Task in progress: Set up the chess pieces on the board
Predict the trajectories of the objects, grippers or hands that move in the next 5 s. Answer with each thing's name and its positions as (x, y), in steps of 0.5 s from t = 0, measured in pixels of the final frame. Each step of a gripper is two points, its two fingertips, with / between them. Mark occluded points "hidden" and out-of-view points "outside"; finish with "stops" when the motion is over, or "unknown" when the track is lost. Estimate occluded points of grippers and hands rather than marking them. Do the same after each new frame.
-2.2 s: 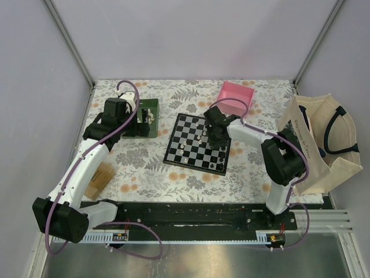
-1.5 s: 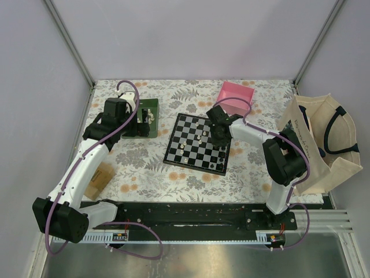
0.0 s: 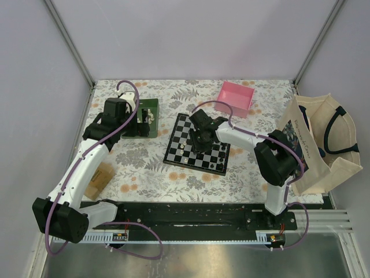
black chess pawn: (200, 154) (200, 154) (204, 152) (215, 152) stops
robot's left gripper: (129, 128)/(149, 129) (129, 128)/(149, 129) (129, 128)/(149, 129) (129, 128)/(149, 129) (129, 128)/(149, 129) (127, 127)/(148, 127) (126, 110)/(145, 106) (129, 108)/(145, 106) (134, 110)/(144, 111) (138, 112)/(146, 112) (140, 112)/(146, 113)
robot's right gripper: (194, 153)/(200, 152) (197, 155)/(200, 154) (203, 152)/(204, 152) (214, 151)/(215, 151) (215, 152)/(216, 151) (212, 149)/(218, 147) (206, 139)/(213, 138) stops

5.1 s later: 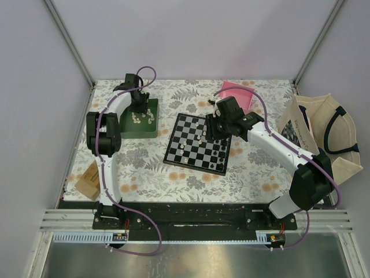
white chess piece: (143, 115) (143, 115) (143, 115) (143, 115) (143, 115) (149, 115) (165, 115) (179, 114) (181, 115) (182, 116) (183, 118)
robot's left gripper: (140, 112)/(146, 113) (141, 112)/(145, 113) (141, 112)/(145, 113) (142, 113)/(145, 113) (143, 113)/(144, 113) (139, 104)/(141, 105) (172, 102)/(173, 102) (179, 113)/(180, 113) (182, 116)/(183, 116) (182, 116)/(183, 116) (181, 113)/(186, 115)

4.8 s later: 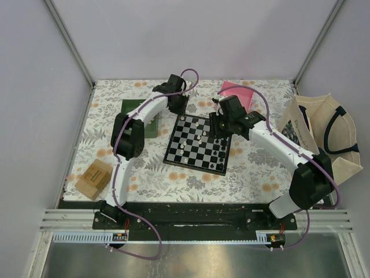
robot's left gripper: (181, 115)/(185, 116) (173, 110)/(185, 113) (130, 91)/(149, 87) (124, 108)/(142, 103) (122, 106)/(140, 101) (120, 104)/(138, 99) (125, 113)/(139, 110) (129, 112)/(138, 110) (146, 110)/(153, 111) (146, 114)/(152, 115) (146, 117)/(152, 117)
robot's right gripper: (210, 136)/(216, 135) (210, 136)/(216, 135) (209, 137)/(216, 136) (209, 137)/(216, 136) (204, 134)/(221, 132) (202, 130)/(219, 131) (204, 138)/(219, 139) (201, 133)/(216, 133) (202, 135)/(216, 135) stops

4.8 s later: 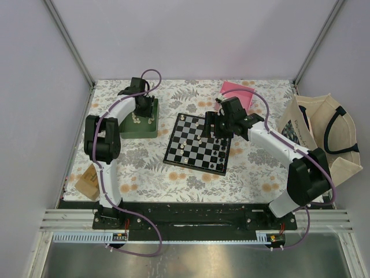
white chess piece: (150, 121) (150, 121) (150, 121) (150, 121) (150, 121) (149, 120) (148, 116) (147, 113) (162, 114) (176, 120) (181, 122)
robot's left gripper: (146, 116)/(152, 117) (146, 117)/(152, 117) (146, 117)/(151, 118) (146, 117)/(151, 118) (147, 119)/(152, 120) (147, 120)/(151, 120) (148, 120)/(150, 120) (145, 115)/(146, 115) (173, 113)/(174, 113) (178, 119)/(179, 119) (181, 121)/(182, 121)

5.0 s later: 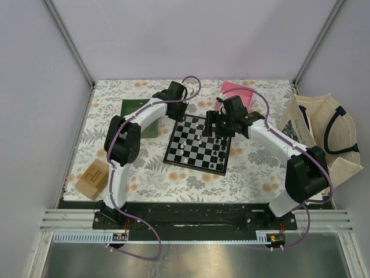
robot's left gripper: (181, 121)/(182, 121) (181, 120)/(182, 121) (180, 119)/(184, 121) (165, 97)/(178, 100) (140, 102)/(150, 103) (131, 114)/(140, 114) (131, 118)/(138, 118) (137, 113)/(145, 112) (137, 107)/(144, 106) (127, 113)/(135, 111) (128, 113)/(134, 112)

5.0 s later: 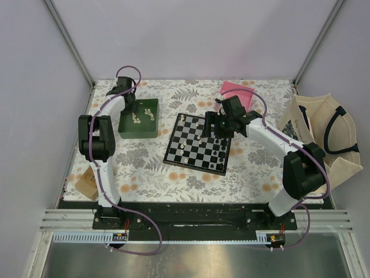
white chess piece: (134, 115) (134, 115) (134, 115) (133, 115) (134, 115) hidden hidden hidden hidden (179, 127) (179, 127)
robot's left gripper: (128, 113)/(134, 112) (128, 116)/(134, 115) (129, 115)/(134, 114) (130, 114)/(133, 114) (131, 114)/(133, 113) (142, 98)/(144, 98) (174, 112)/(175, 112) (179, 120)/(180, 121) (179, 123)/(180, 124) (179, 125)/(180, 125) (176, 124)/(183, 126)

